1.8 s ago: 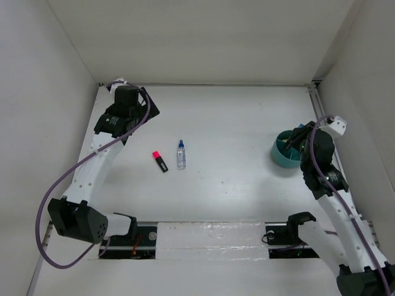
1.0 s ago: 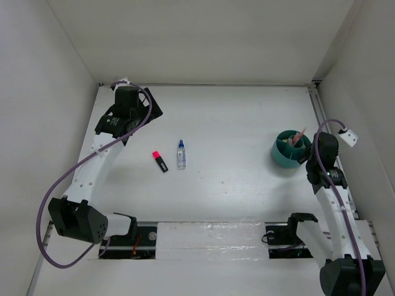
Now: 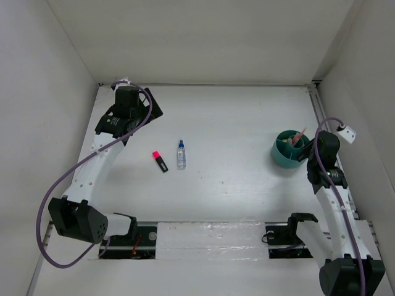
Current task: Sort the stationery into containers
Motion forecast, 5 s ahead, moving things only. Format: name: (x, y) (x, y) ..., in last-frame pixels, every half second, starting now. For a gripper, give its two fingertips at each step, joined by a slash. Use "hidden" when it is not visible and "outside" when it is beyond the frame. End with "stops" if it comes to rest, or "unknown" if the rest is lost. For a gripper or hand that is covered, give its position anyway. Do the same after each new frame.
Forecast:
blue-capped black highlighter: (308, 152) (300, 154) (293, 152) (294, 147) (306, 148) hidden hidden hidden hidden (307, 151) (306, 153)
robot's right gripper: (311, 142)/(316, 146) (302, 145)/(307, 149) (293, 144)/(298, 147) (294, 137)/(299, 140) (314, 135)/(319, 139) (322, 141)/(327, 146) (319, 142)/(323, 147) (316, 141)/(320, 146) (314, 141)/(318, 146) (313, 141)/(317, 146) (312, 143)/(316, 148)

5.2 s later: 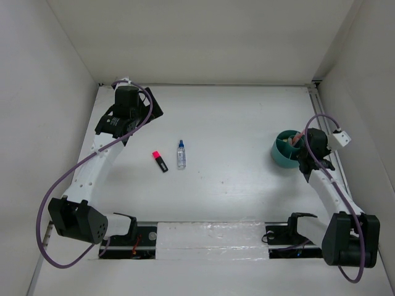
pink-capped black highlighter: (160, 162) (160, 162) (160, 162) (160, 162) (160, 162) (160, 162) (160, 162) (160, 162) (161, 161) (164, 160) (178, 153)
robot's left gripper: (138, 120)/(159, 110) (138, 120)/(159, 110) (136, 120)/(157, 109) (114, 130)/(131, 114) (103, 134)/(118, 115) (102, 134)/(117, 115) (105, 133)/(120, 114) (107, 131)/(123, 112) stops
robot's right gripper: (311, 144)/(315, 149) (310, 142)/(316, 149) (304, 135)/(311, 143) (208, 124)/(221, 123) (148, 150)/(160, 143) (154, 160)/(164, 152) (153, 161)/(163, 154) (157, 161)/(164, 155) (156, 160)/(163, 154) (156, 157)/(160, 154) (171, 155)/(175, 152)

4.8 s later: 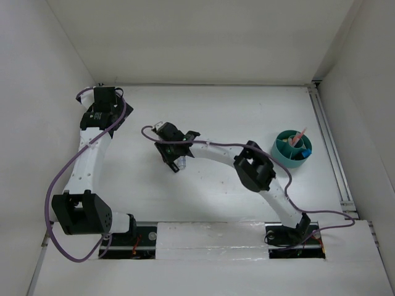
pink-capped black highlighter: (170, 162) (194, 131) (284, 124) (302, 138) hidden (304, 143) hidden hidden hidden hidden (301, 152)
clear bottle with blue cap: (181, 155) (188, 154) (193, 152) (199, 151) (204, 150) (209, 149) (214, 147) (221, 146) (226, 145) (232, 144) (239, 142)
robot's right gripper: (165, 160)/(169, 157) (189, 126)/(195, 124) (286, 117)/(291, 121) (319, 136)/(323, 141) (323, 140)/(326, 146) (319, 142)/(323, 147) (317, 144)/(320, 149) (313, 144)/(317, 149) (311, 144)/(315, 150) (307, 142)/(315, 153) (281, 123)/(295, 134)

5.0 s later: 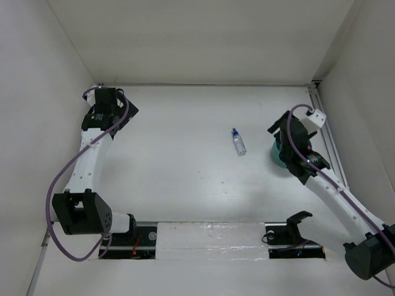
clear bottle with blue cap: (239, 142) (245, 141) (252, 139) (259, 138) (264, 136) stops
robot's left gripper: (116, 128)/(133, 112) (117, 128)/(134, 111) (165, 129)/(185, 121) (241, 118)/(261, 114) (201, 127)/(220, 117) (134, 133)/(154, 120) (132, 144)/(152, 132) stops
robot's right gripper: (277, 121)/(292, 132) (231, 118)/(248, 117) (262, 104)/(284, 107) (275, 116)/(298, 120) (262, 106)/(284, 107) (262, 108)/(280, 107) (252, 123)/(267, 120) (257, 124)/(273, 121) (257, 133)/(273, 130) (257, 137)/(271, 133) (255, 135)/(268, 131)

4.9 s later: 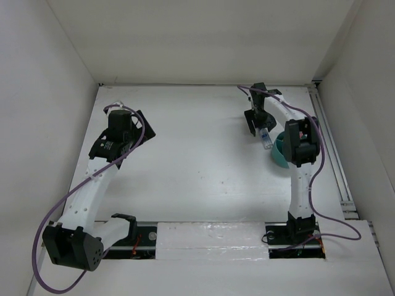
clear bottle with blue cap: (265, 136) (262, 136) (262, 136) (263, 137) (262, 134) (261, 119) (272, 121) (291, 125) (291, 131) (287, 136) (286, 140)
robot's right gripper: (255, 135)/(268, 131) (257, 134)/(265, 131) (255, 132)/(265, 130) (257, 131)/(262, 130) (257, 131)/(261, 130) (253, 110)/(258, 109) (273, 109)/(278, 108) (297, 116)/(302, 117) (292, 118)/(297, 119) (288, 127)/(293, 127) (286, 128)/(291, 128)

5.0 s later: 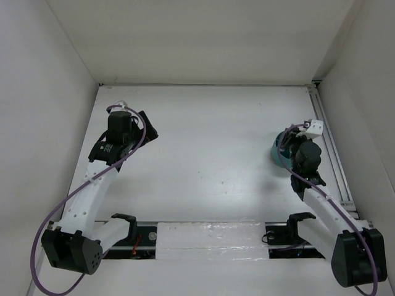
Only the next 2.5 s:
robot's left gripper: (135, 142)/(155, 131) (135, 142)/(155, 131) (135, 142)/(155, 131) (133, 141)/(154, 131) (119, 141)/(140, 128) (99, 159)/(118, 143)
robot's right gripper: (286, 128)/(291, 129) (289, 129)/(294, 131) (283, 128)/(299, 133) (274, 116)/(297, 121) (284, 128)/(306, 136) (309, 162)/(326, 162)

